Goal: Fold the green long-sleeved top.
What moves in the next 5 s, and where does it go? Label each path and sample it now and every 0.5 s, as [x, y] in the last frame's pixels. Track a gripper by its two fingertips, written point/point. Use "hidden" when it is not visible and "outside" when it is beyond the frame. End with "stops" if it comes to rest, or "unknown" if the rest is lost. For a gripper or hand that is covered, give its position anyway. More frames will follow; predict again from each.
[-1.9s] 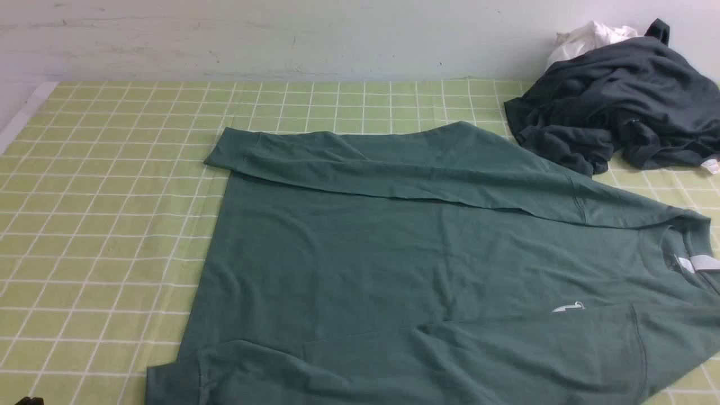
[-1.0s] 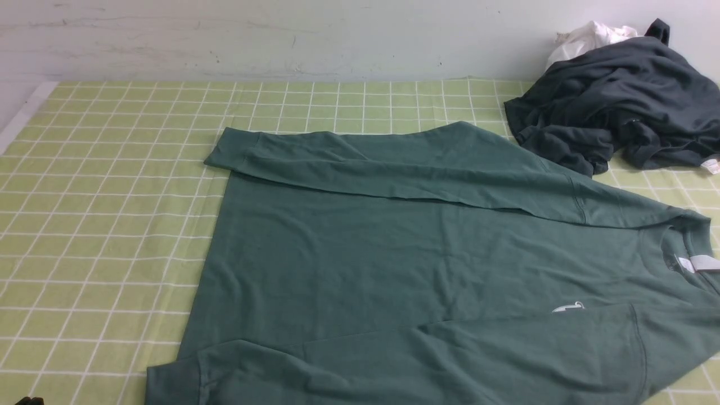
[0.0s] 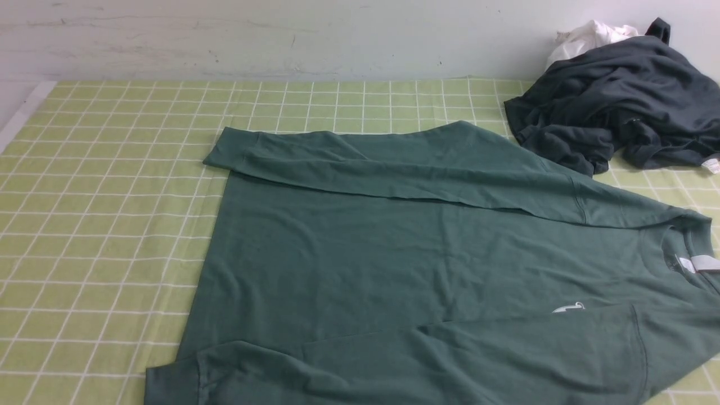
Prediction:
robot's left gripper: outside [11, 159]/[11, 159] [163, 386]/[174, 386] [142, 385]/[182, 379] [165, 351]/[165, 351] [188, 152]/[188, 152] [208, 149]/[228, 148] [197, 158]/[222, 159] [223, 102]/[224, 102] [186, 237]/[187, 237] [179, 305]/[213, 321]
robot's right gripper: outside outside [610, 367]/[610, 366] [532, 373]/[532, 373] [532, 377]/[532, 376] [538, 371]/[538, 371] [537, 365]/[538, 365] [534, 366]/[534, 365] [534, 377]/[535, 377] [538, 367]/[539, 367] [532, 370]/[532, 370]

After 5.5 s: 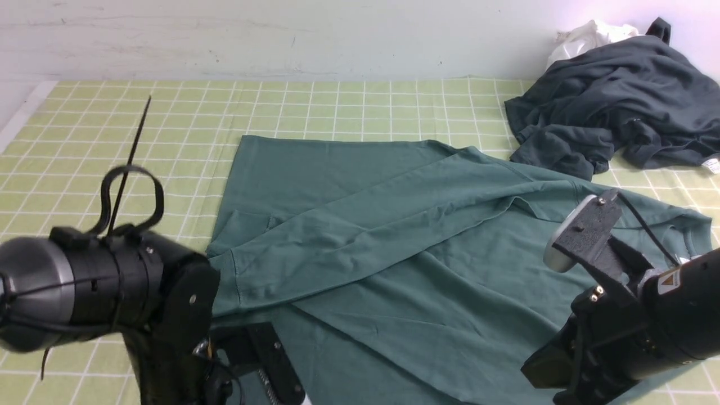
green long-sleeved top: [435, 282] [435, 282] [435, 282] [435, 282] [435, 282] [440, 274] [441, 240] [433, 204] [439, 201] stops
robot's left gripper: outside outside outside outside outside [188, 402]/[188, 403] [214, 226]/[214, 227] [247, 99]/[248, 100] [212, 76]/[245, 85] outside [81, 169]/[81, 169]
robot's right gripper: [532, 374]/[533, 374] [528, 371]/[528, 371] [568, 344]/[570, 339] outside/[620, 371] outside/[619, 382] [616, 396]/[616, 392] [599, 250]/[599, 249] [550, 139]/[550, 137] [563, 125]/[586, 109] [674, 185]/[693, 185] [700, 230]/outside

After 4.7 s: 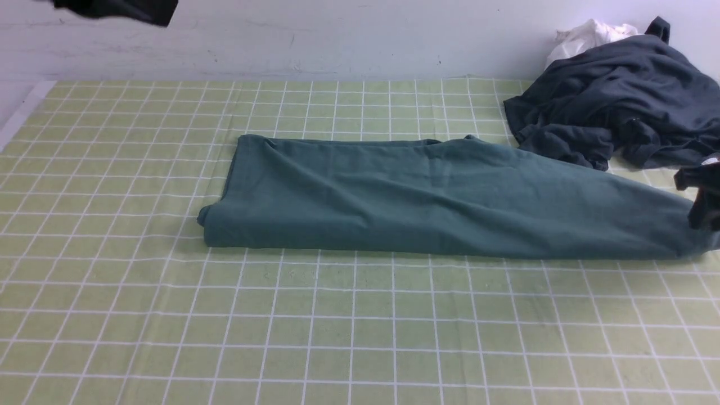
green long-sleeved top: [439, 201] [439, 201] [443, 201] [456, 189] [416, 195] [401, 205] stops
robot's left gripper: [151, 18]/[151, 18] [32, 256]/[32, 256] outside outside outside outside outside outside stops
robot's right gripper: [695, 225]/[714, 227] [693, 233]/outside [715, 237]/[717, 237] [655, 41]/[658, 40] [330, 159]/[334, 158] [305, 159]/[324, 154] [324, 175]/[324, 175] outside [686, 206]/[686, 206] [699, 377]/[699, 377] outside

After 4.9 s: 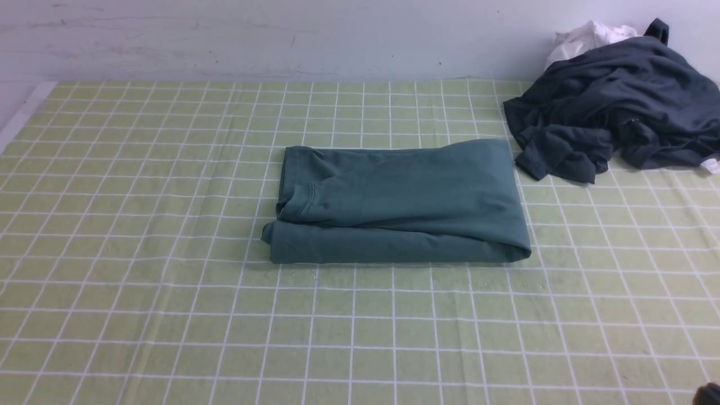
robot's right gripper: [709, 398]/[709, 398] outside stops

